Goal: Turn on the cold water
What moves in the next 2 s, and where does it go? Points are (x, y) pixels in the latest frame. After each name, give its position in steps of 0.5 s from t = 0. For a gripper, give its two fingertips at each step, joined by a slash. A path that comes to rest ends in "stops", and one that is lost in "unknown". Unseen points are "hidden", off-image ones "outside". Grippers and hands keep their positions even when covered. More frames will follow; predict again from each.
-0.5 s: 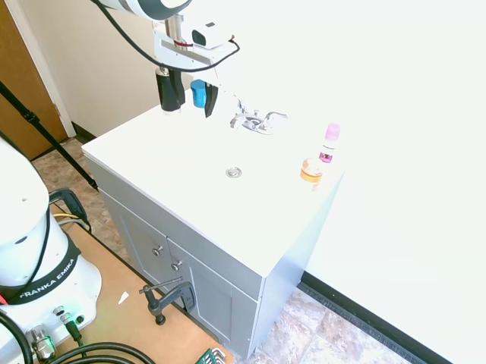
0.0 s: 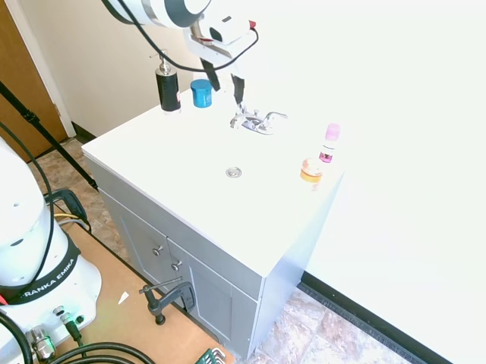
gripper: (232, 95)/(213, 83) (283, 95)/(266, 86) (300, 103)/(282, 95) (306, 114)/(288, 106) (301, 120)/(283, 113)

